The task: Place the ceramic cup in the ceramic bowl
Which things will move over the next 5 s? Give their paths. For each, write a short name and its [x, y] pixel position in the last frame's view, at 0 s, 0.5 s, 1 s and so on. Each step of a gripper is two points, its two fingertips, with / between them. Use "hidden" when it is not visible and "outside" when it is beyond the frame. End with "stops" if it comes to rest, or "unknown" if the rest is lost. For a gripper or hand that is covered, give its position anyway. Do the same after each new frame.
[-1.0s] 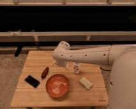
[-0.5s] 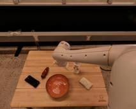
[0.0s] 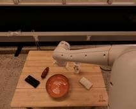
robot's right gripper: [67, 70]/[53, 65] [67, 70]/[53, 65] [67, 70]/[53, 65] [67, 69]/[53, 65] [67, 63]/[51, 60] [67, 62]/[51, 59] [67, 62]/[51, 59] [68, 57]/[53, 55] [70, 52]/[56, 49] [68, 53]/[55, 51] [71, 54]/[58, 51]

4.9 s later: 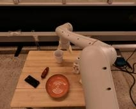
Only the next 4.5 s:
white cup: [59, 56] [59, 56] [59, 56] [60, 57] [57, 60] [53, 64] [53, 70] [55, 76] [57, 81] [58, 85]
robot's right gripper: [70, 54]/[58, 51] [70, 56]/[58, 53] [69, 58]/[59, 56] [65, 59]/[63, 58] [61, 61]/[60, 61] [58, 66]/[57, 65] [61, 73]/[58, 73] [64, 78]/[51, 75] [64, 82]/[49, 78] [64, 80]/[50, 76]

